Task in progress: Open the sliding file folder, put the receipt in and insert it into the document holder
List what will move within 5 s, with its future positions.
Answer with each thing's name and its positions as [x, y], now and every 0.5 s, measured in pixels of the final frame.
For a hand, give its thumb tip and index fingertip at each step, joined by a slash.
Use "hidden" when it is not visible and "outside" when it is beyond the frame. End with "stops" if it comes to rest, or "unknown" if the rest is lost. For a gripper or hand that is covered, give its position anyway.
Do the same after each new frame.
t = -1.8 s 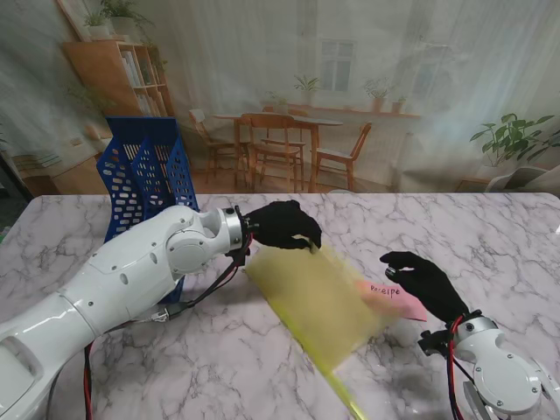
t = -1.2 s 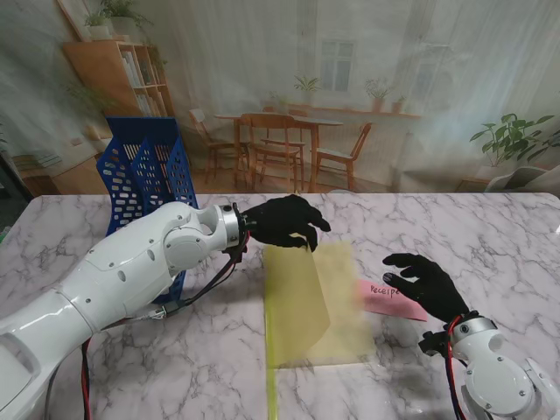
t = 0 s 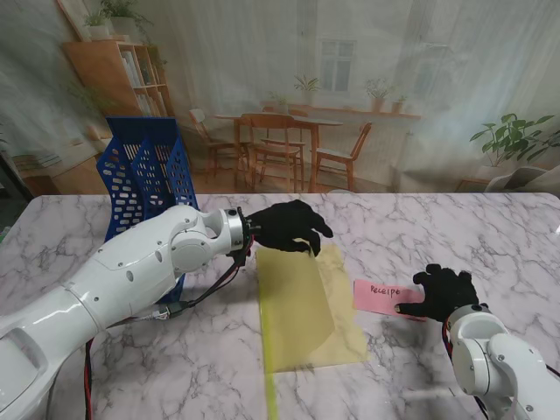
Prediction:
pink paper receipt: [390, 300] [391, 300] [391, 300] [391, 300] [392, 301] [392, 300] [392, 299] [394, 300] [397, 300] [397, 298] [390, 284]
right hand: [396, 308]/[414, 279] [394, 310]/[415, 282] [394, 312]/[416, 285] [397, 311]/[415, 287] [405, 312]/[412, 290] [402, 309]/[415, 287] [401, 310]/[418, 289] [405, 310]/[419, 291] [410, 310]/[419, 290] [412, 303]/[420, 287] [409, 284]/[417, 276]

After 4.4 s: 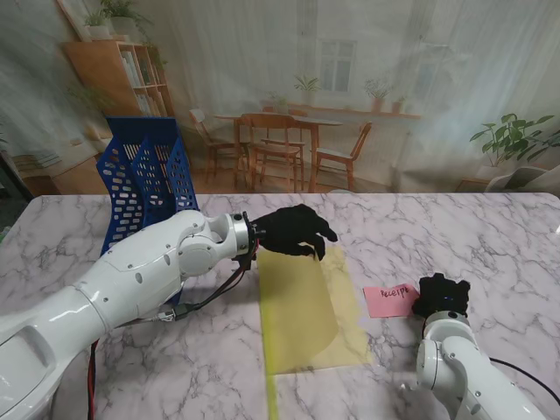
pink paper receipt: [398, 300] [392, 287] [377, 282] [365, 298] [358, 302] [339, 303] [324, 303] [319, 295] [312, 292] [304, 286] [299, 285]
left hand: [314, 252]/[320, 260] [315, 253]/[321, 261] [315, 254]/[321, 262] [314, 253]/[320, 261] [315, 253]/[321, 261] [318, 252]/[325, 260] [321, 252]/[328, 260] stops
right hand: [413, 307]/[420, 290] [409, 288]/[418, 279] [395, 282]/[403, 274] [377, 296]/[386, 286] [368, 298]/[377, 288] [355, 294]/[363, 285] [338, 291]/[346, 282] [333, 283]/[341, 275] [327, 276]/[333, 265] [321, 273]/[329, 260] [319, 273]/[329, 262]

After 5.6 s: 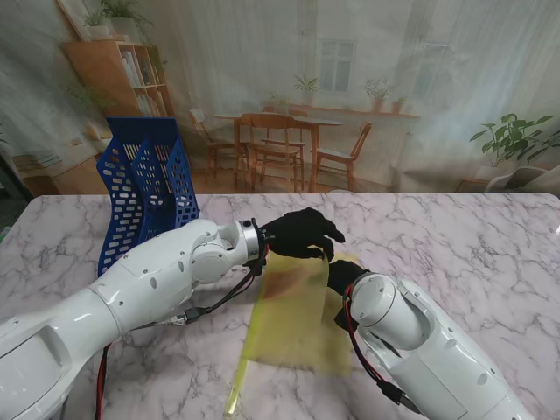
yellow translucent sliding file folder: [301, 311] [309, 308] [316, 307] [324, 305] [326, 301] [321, 299] [319, 299] [319, 297] [324, 292] [328, 287] [336, 279]
pink paper receipt: [297, 283] [300, 289] [306, 290] [316, 286] [318, 281] [311, 283] [314, 282] [316, 281] [320, 278] [323, 276] [327, 270]
left hand: [323, 254]/[330, 262] [320, 253]/[327, 261] [318, 250]/[324, 258] [316, 243]/[321, 252] [317, 241]/[322, 251] [323, 246]/[330, 254] [332, 251]/[341, 254] [335, 249]/[346, 244] [329, 236]/[342, 219] [323, 224]/[339, 194] [303, 225]/[313, 195]
right hand: [317, 276]/[326, 268] [331, 267]/[340, 263] [346, 255]/[360, 251] [360, 246]/[377, 241] [364, 245]/[381, 255] [356, 238]/[363, 270] [344, 249]/[352, 270] [338, 258]/[346, 268] [342, 264]/[345, 262] [346, 270]/[345, 256] [355, 267]/[349, 251]

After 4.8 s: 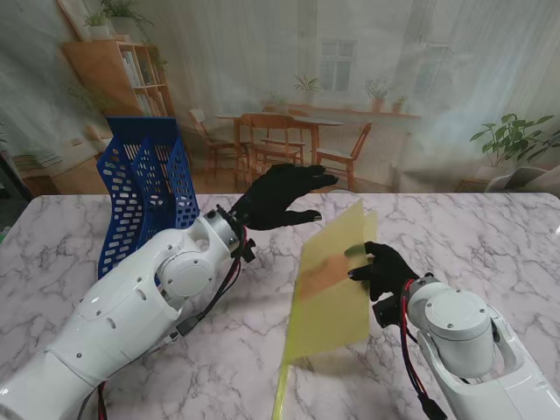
yellow translucent sliding file folder: [331, 284] [340, 269] [342, 250] [343, 243] [344, 240] [339, 243] [337, 243] [337, 236] [336, 225] [333, 224] [332, 229]
pink paper receipt: [325, 275] [328, 257] [329, 239] [329, 232] [330, 228] [326, 230] [323, 229] [321, 224] [320, 220] [317, 221] [317, 227]
left hand: [320, 217]/[337, 180] [286, 240]/[286, 225] [286, 258]/[300, 241] [294, 256]/[307, 240] [301, 248]/[306, 238] [297, 242]/[297, 233] [292, 235]/[289, 227] [289, 230]/[286, 221] [286, 227]/[284, 217] stops
right hand: [348, 274]/[345, 253] [361, 256]/[355, 242] [369, 242]/[364, 229] [371, 237]/[369, 212] [371, 235]/[374, 194] [373, 236]/[375, 198] [371, 238]/[372, 214] [372, 235]/[384, 207] [378, 228]/[409, 179] [374, 227]/[392, 193] [362, 234]/[369, 218]

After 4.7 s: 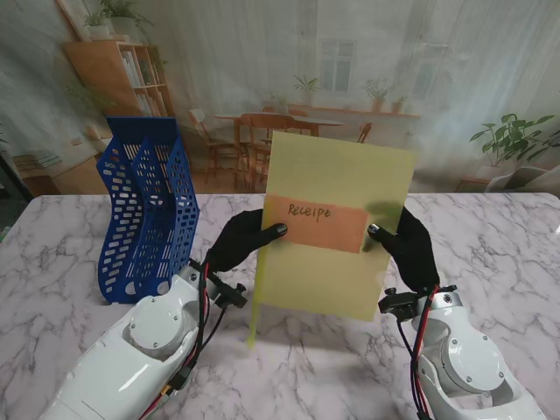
yellow translucent sliding file folder: [331, 226] [333, 231] [344, 222] [361, 208] [365, 203] [353, 196] [353, 196] [349, 199] [339, 214] [326, 228] [319, 228]
pink paper receipt: [316, 224] [318, 230] [328, 221] [342, 207] [345, 202] [335, 196] [336, 196] [332, 199] [323, 215] [312, 226] [311, 226]
left hand: [286, 228]/[282, 217] [293, 225]/[285, 214] [295, 228]/[288, 218] [295, 234]/[291, 224] [287, 239]/[286, 231] [277, 233]/[277, 225] [271, 232]/[275, 221] [270, 232]/[272, 222] [274, 230]/[274, 220] [276, 219]/[274, 208] [277, 213]/[276, 201]
right hand: [369, 228]/[370, 213] [356, 239]/[367, 222] [364, 227]/[371, 211] [379, 214]/[387, 199] [383, 210]/[392, 195] [374, 206]/[383, 190] [375, 206]/[384, 190] [369, 213]/[379, 195] [359, 226]/[367, 208] [349, 237]/[356, 219] [346, 244]/[353, 222]

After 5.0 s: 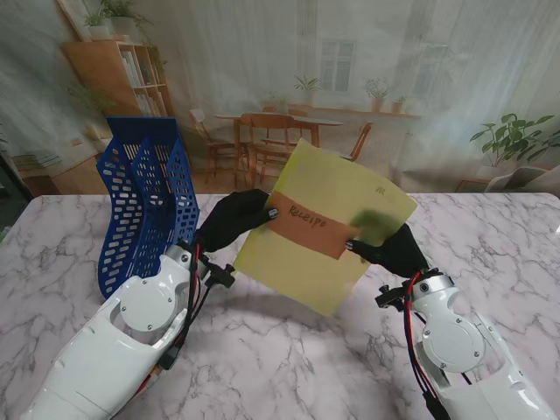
yellow translucent sliding file folder: [319, 228] [320, 227] [319, 231] [315, 234] [313, 235] [317, 239] [320, 242] [323, 246] stops
pink paper receipt: [311, 226] [310, 226] [309, 230] [307, 234] [307, 234] [305, 241] [306, 243] stops
left hand: [277, 213]/[276, 201] [278, 210]/[277, 200] [278, 213]/[277, 202] [277, 213]/[277, 201] [275, 206]/[277, 195] [275, 205]/[275, 186] [272, 202]/[269, 186] [264, 208]/[259, 195] [260, 216]/[257, 203] [258, 217]/[258, 205] [258, 212]/[260, 199]

